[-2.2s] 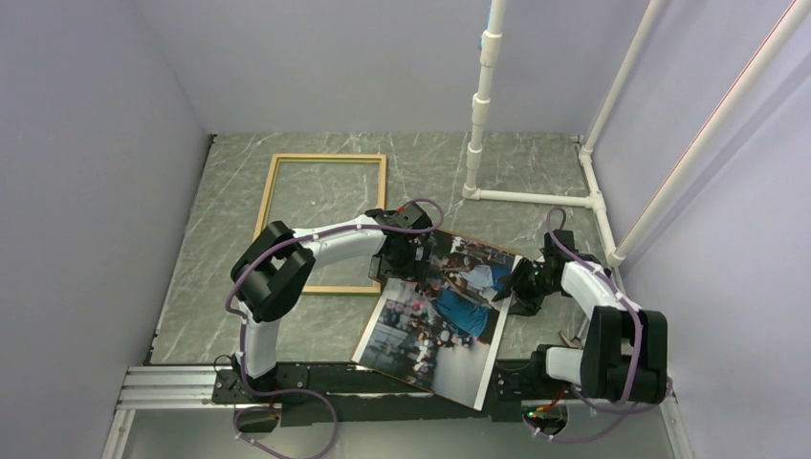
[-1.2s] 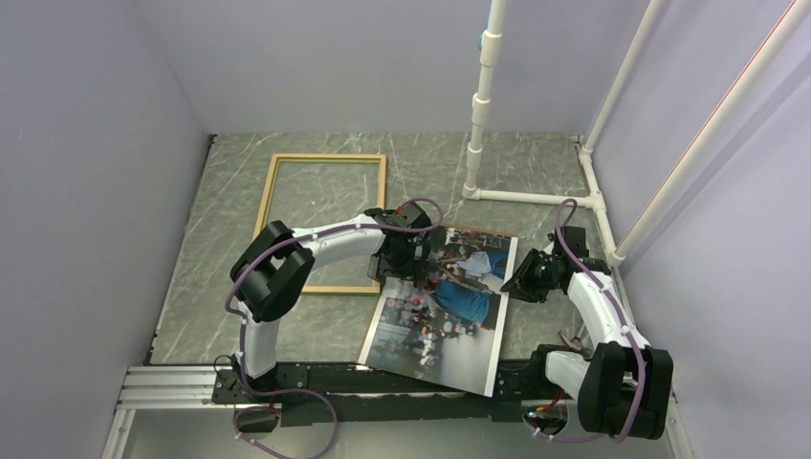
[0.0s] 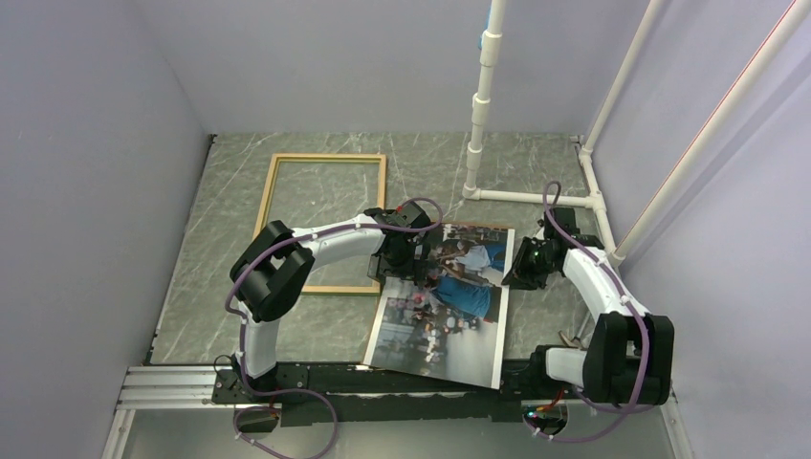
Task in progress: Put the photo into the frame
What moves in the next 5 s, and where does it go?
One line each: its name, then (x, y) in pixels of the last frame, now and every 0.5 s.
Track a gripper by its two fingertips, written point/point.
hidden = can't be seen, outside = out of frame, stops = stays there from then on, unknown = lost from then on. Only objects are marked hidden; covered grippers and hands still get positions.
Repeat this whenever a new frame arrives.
printed photo with white back: (450, 301) (450, 301) (451, 296) (452, 292) (454, 278) (452, 256) (434, 243) (417, 246) (415, 254) (415, 260) (419, 264)
robot's left gripper: (387, 284)/(421, 288) (387, 284)/(421, 288) (390, 284)/(424, 287) (395, 282)/(429, 285) (396, 280)/(429, 283) (398, 248)/(431, 250) (366, 241)/(397, 241) (354, 236)/(382, 234) (339, 241)/(367, 237) (361, 252)/(383, 246) (393, 259)/(409, 253)
robot's right gripper: (503, 282)/(508, 285) (500, 288)/(506, 291) (489, 264)/(505, 271) (486, 267)/(500, 274) (492, 261)/(492, 261) (490, 215)/(490, 215) (450, 197)/(450, 198) (411, 201)/(420, 202) (380, 199)/(402, 205) (383, 218)/(405, 224) (391, 223)/(413, 230)

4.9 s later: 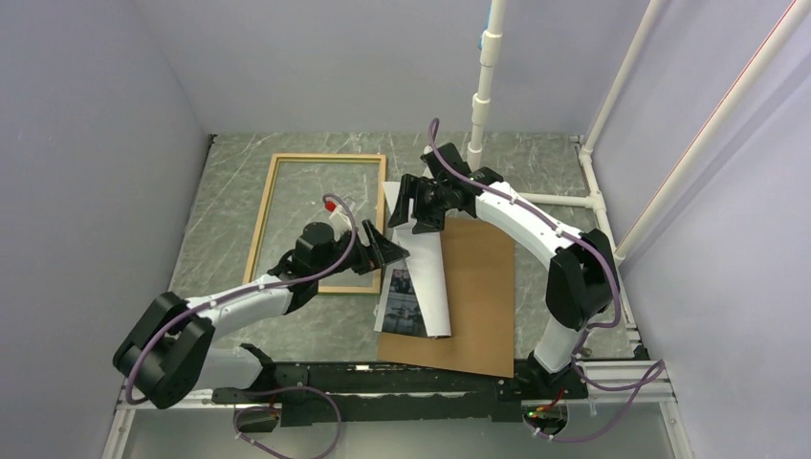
printed photo with white back: (418, 264) (422, 264) (418, 264) (414, 264) (406, 243) (399, 251) (382, 285) (375, 288) stops
robot's left gripper: (391, 259)/(408, 252) (413, 260)/(424, 255) (430, 259)/(432, 258) (415, 253)/(415, 253) (399, 229)/(399, 229) (364, 238)/(364, 238) (331, 281)/(331, 281) (287, 282)/(323, 268) (319, 244)/(347, 239) (324, 251)/(353, 245) (315, 263)/(346, 254)
robot's right gripper: (390, 224)/(412, 230) (403, 223)/(425, 231) (401, 225)/(423, 232) (406, 213)/(434, 221) (441, 169)/(468, 182) (439, 193)/(464, 205) (440, 241)/(467, 252) (436, 265)/(462, 276) (417, 269)/(440, 282) (402, 266)/(422, 280) (411, 271)/(435, 282)

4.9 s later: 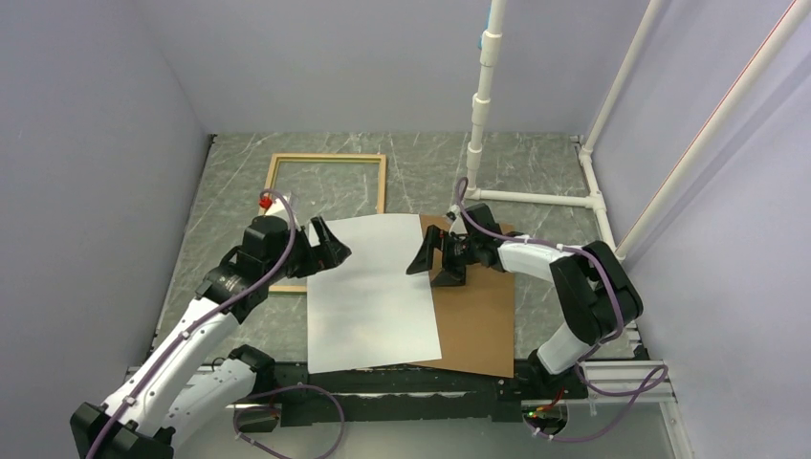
printed photo with white back: (371, 289) (375, 288) (379, 285) (380, 280) (368, 279) (366, 270) (363, 237) (353, 219) (337, 216) (327, 219) (324, 220)
robot's left gripper: (318, 259)/(348, 250) (296, 315)/(328, 298) (322, 298)/(344, 283) (310, 271)/(335, 258) (300, 272)/(328, 259) (292, 255)/(319, 242) (287, 254)/(314, 242) stops
robot's right gripper: (408, 271)/(431, 283) (420, 268)/(443, 281) (415, 268)/(434, 282) (410, 269)/(428, 284) (410, 272)/(415, 279) (410, 262)/(410, 262) (401, 222)/(401, 222) (385, 202)/(385, 202) (376, 208)/(376, 208) (368, 218)/(369, 218) (363, 219)/(364, 219)

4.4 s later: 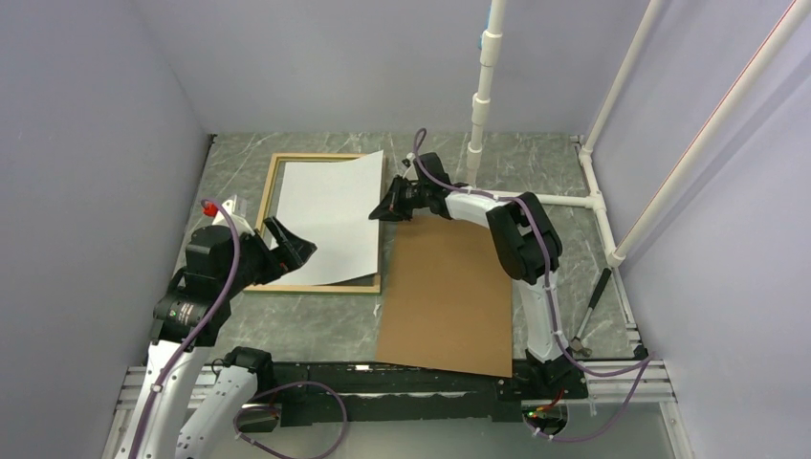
robot's left gripper: (285, 258)/(314, 245) (285, 258)/(314, 245) (285, 258)/(314, 245) (285, 259)/(315, 245) (286, 259)/(315, 245) (292, 263)/(322, 249) (323, 273)/(347, 260) (369, 279)/(399, 273) (379, 304)/(412, 301) (383, 305)/(415, 301) (390, 294)/(421, 290)
robot's right gripper: (369, 217)/(370, 218) (363, 218)/(363, 218) (365, 223)/(366, 224) (362, 226)/(363, 226) (354, 218)/(370, 231) (368, 213)/(392, 223) (426, 232)/(451, 246) (487, 248)/(514, 266) (497, 263)/(523, 284) (484, 259)/(507, 279) (488, 259)/(512, 277)

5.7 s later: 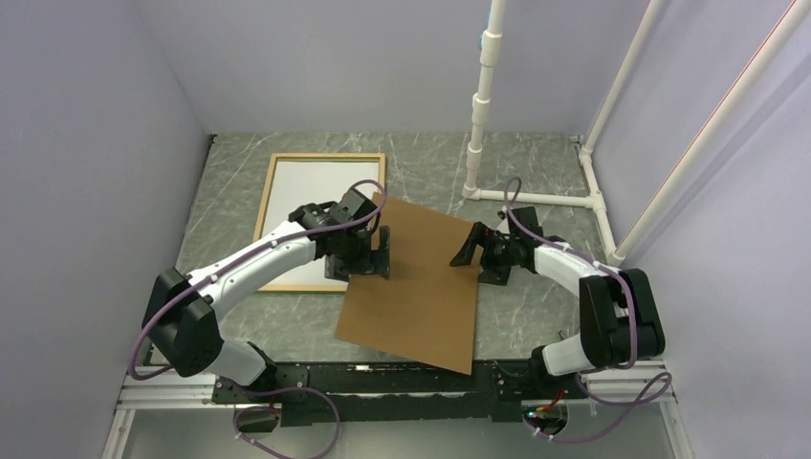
brown backing board: (416, 280) (398, 282) (394, 281) (393, 280) (393, 276) (394, 268) (394, 259) (401, 251) (413, 230) (443, 203) (443, 221)
robot's left gripper: (351, 279)/(388, 277) (309, 288)/(348, 288) (325, 299)/(360, 291) (329, 305)/(354, 298) (334, 288)/(358, 281) (337, 279)/(358, 273) (332, 275)/(350, 269) (339, 283)/(358, 276) (326, 284)/(356, 274) (313, 284)/(346, 274) (312, 283)/(345, 272)
robot's right gripper: (451, 263)/(475, 278) (433, 252)/(459, 264) (441, 267)/(461, 279) (435, 269)/(449, 282) (434, 268)/(448, 282) (436, 267)/(448, 281) (438, 245)/(448, 258) (443, 239)/(445, 242) (449, 211)/(449, 211) (475, 184)/(475, 184) (469, 206)/(469, 206)

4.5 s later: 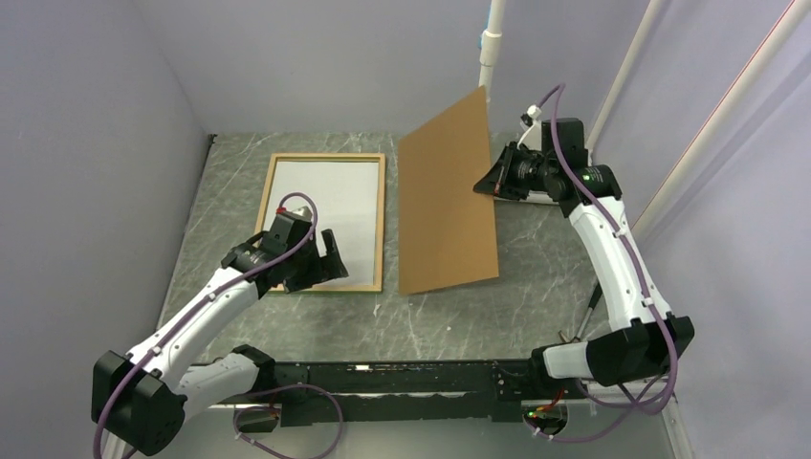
brown backing board: (446, 200) (443, 223) (431, 228) (416, 227) (398, 224) (385, 222) (381, 222) (379, 222) (368, 227) (360, 228) (359, 229)
robot's left gripper: (312, 284)/(346, 273) (312, 283)/(345, 272) (312, 283)/(345, 273) (317, 274)/(349, 263) (326, 251)/(353, 241) (328, 237)/(352, 228) (340, 191)/(368, 180) (351, 188)/(380, 178) (353, 189)/(382, 180) (345, 197)/(368, 192) (349, 203)/(349, 203)
robot's right gripper: (476, 187)/(476, 187) (469, 207)/(469, 207) (453, 208)/(453, 208) (421, 202)/(442, 209) (383, 204)/(402, 208) (374, 214)/(387, 220) (370, 223)/(379, 229) (365, 236)/(377, 241) (355, 247)/(366, 251) (373, 234)/(382, 239) (393, 232)/(407, 238)

